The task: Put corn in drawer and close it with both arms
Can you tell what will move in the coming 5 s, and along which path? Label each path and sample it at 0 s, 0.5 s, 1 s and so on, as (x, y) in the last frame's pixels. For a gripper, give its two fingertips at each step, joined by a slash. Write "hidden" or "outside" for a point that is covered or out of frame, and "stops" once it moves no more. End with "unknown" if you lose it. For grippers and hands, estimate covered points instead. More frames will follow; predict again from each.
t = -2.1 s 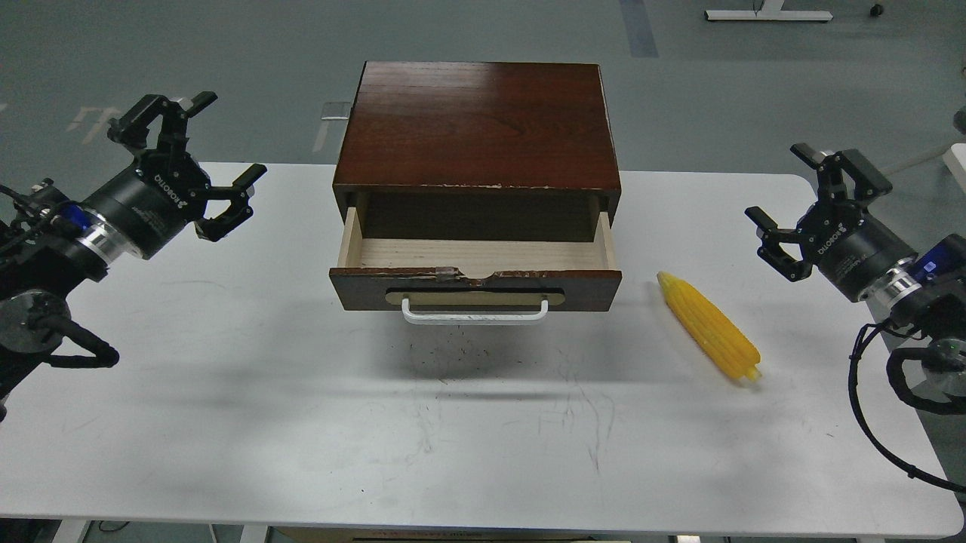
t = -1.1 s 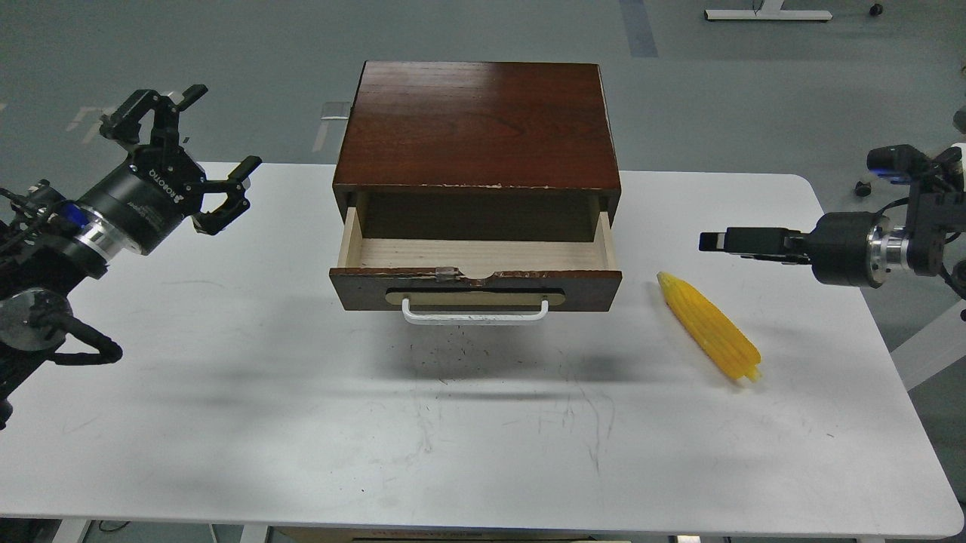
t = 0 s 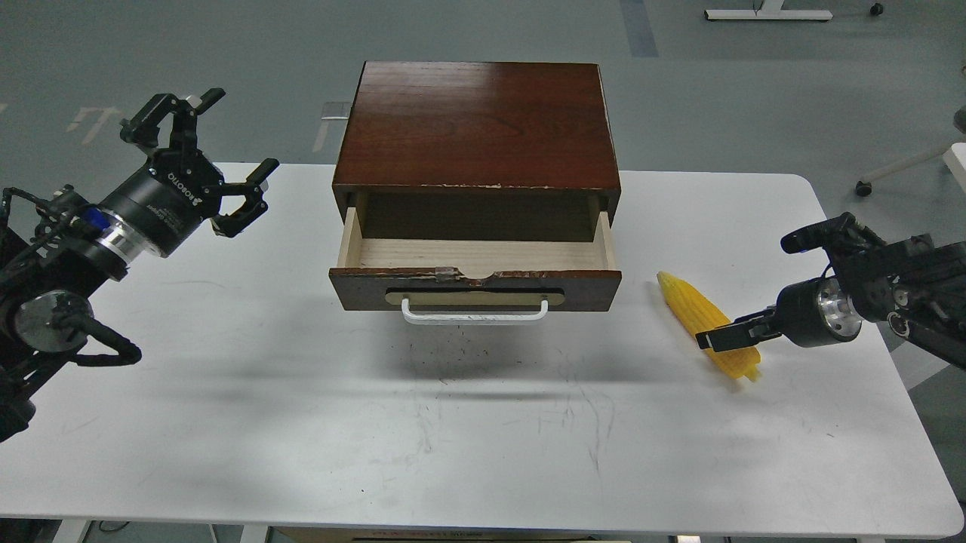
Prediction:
yellow corn cob: (711, 327) (702, 281) (673, 135) (533, 162) (478, 214) (477, 233) (492, 243) (491, 250) stops
robot's left gripper: (213, 88)/(266, 152) (212, 87)/(265, 151) (209, 86)/(262, 150) (204, 80)/(259, 145) (192, 78)/(247, 143) (187, 76)/(243, 142) (188, 75)/(243, 141) (127, 34)/(189, 101) (225, 37)/(261, 105) (488, 204)/(471, 201) (507, 369)/(507, 369)
robot's right gripper: (702, 337)/(728, 328) (719, 320)/(719, 320) (698, 165)/(698, 165) (570, 173)/(570, 173) (517, 219)/(517, 219) (510, 256)/(517, 220) (491, 223)/(511, 157) (559, 29)/(603, 36) (769, 39)/(745, 104) (807, 110)/(778, 170) (808, 126)/(781, 185)

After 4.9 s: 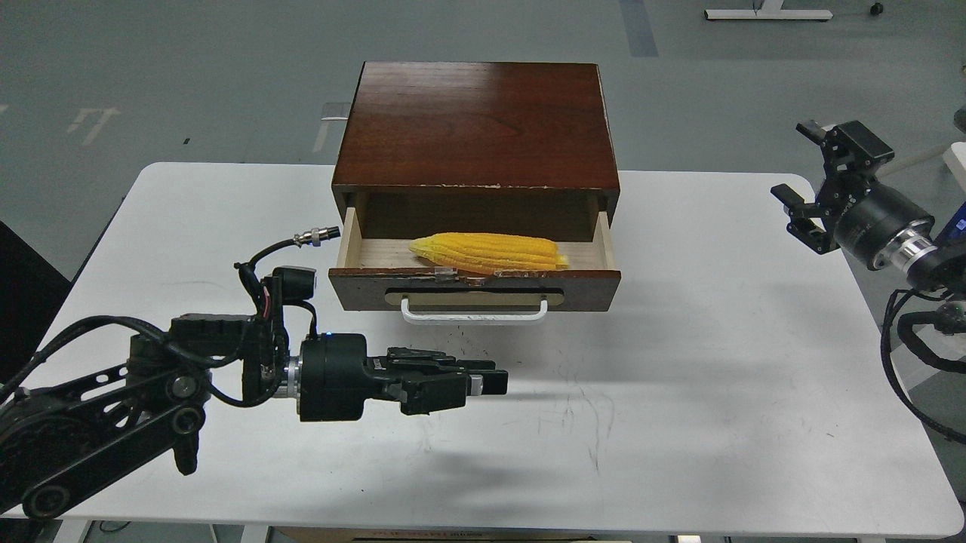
yellow corn cob: (491, 250) (491, 250) (491, 250) (489, 248) (489, 231) (489, 214) (488, 205) hidden hidden hidden hidden
wooden drawer with white handle: (475, 262) (475, 262) (475, 262) (474, 257) (472, 245) (472, 224) (473, 213) (474, 199) stops
robot's left gripper: (511, 362)/(511, 362) (473, 347)/(473, 347) (447, 328)/(447, 328) (443, 322)/(443, 322) (436, 302)/(436, 302) (425, 275)/(425, 275) (420, 265)/(420, 265) (430, 243)/(430, 243) (427, 234)/(427, 234) (425, 237)/(424, 238) (331, 121)/(350, 178)
robot's right gripper: (808, 125)/(780, 184) (808, 132)/(781, 190) (805, 136)/(778, 194) (805, 141)/(779, 199) (805, 148)/(779, 205) (805, 153)/(780, 209) (805, 154)/(780, 211) (806, 159)/(781, 216) (807, 160)/(782, 216) (808, 160)/(783, 216) (814, 146)/(785, 203)

